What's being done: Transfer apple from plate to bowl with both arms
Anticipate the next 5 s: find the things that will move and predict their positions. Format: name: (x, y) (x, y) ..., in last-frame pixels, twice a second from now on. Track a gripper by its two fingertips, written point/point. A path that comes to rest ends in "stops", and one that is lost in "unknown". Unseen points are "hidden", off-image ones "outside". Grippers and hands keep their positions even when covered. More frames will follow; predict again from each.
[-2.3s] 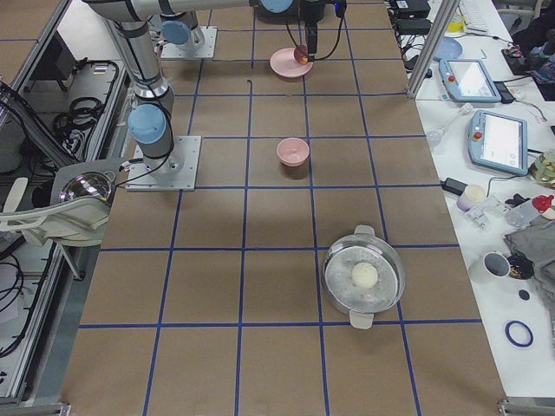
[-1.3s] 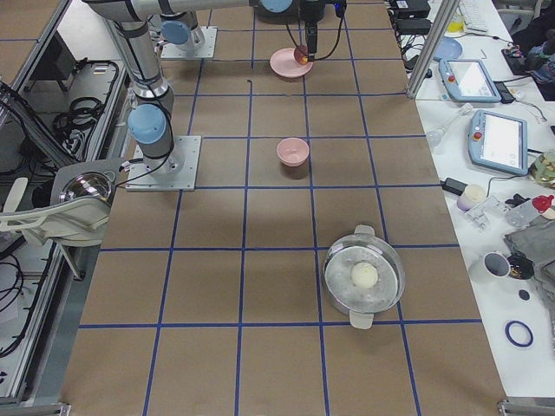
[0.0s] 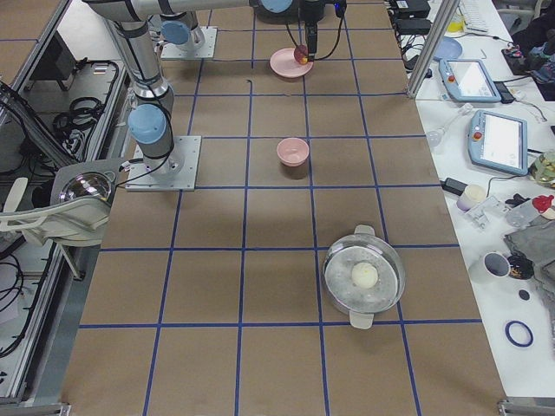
red-yellow apple: (302, 55) (302, 55) (302, 55) (302, 55) (302, 55) (302, 55) (303, 52) (305, 47) stops
small pink bowl: (293, 152) (293, 152) (293, 152) (293, 152) (293, 152) (293, 152) (293, 152) (293, 152) (293, 151) (293, 146) (295, 131)
left gripper: (307, 37)/(307, 29) (307, 37)/(307, 29) (307, 37)/(307, 29) (306, 42)/(306, 34) (305, 50)/(304, 41) (304, 57)/(303, 48) (304, 56)/(303, 47) (305, 51)/(304, 43) (302, 51)/(303, 43) stops
right gripper: (311, 62)/(312, 57) (311, 62)/(312, 57) (311, 62)/(311, 57) (310, 72)/(311, 68) (310, 88)/(311, 83) (310, 104)/(311, 99) (306, 131)/(307, 125) (300, 160)/(302, 155) (297, 165)/(298, 161) (295, 159)/(296, 155) (296, 144)/(297, 140)

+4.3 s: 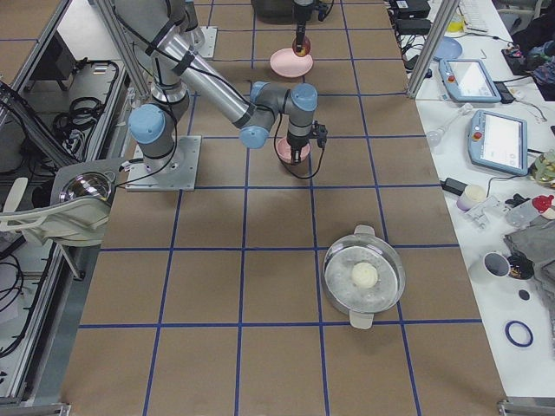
red-yellow apple: (301, 47) (302, 45) (302, 43) (303, 43) (302, 60) (302, 77) (301, 87) (299, 95) (297, 104) stops
small pink bowl: (293, 151) (294, 136) (296, 121) (297, 108) stops
left gripper: (299, 51)/(301, 43) (299, 49)/(301, 41) (299, 47)/(301, 39) (299, 47)/(302, 39) (300, 64)/(301, 56) (302, 81)/(300, 73) (301, 91)/(299, 83) (299, 99)/(297, 91) (300, 102)/(296, 92) (302, 92)/(297, 82) (303, 78)/(298, 68)
right gripper: (295, 164)/(296, 160) (296, 149)/(297, 145) (297, 134)/(298, 130) (298, 118)/(299, 115) (302, 97)/(302, 93) (305, 76)/(306, 72) (306, 70)/(307, 66) stops

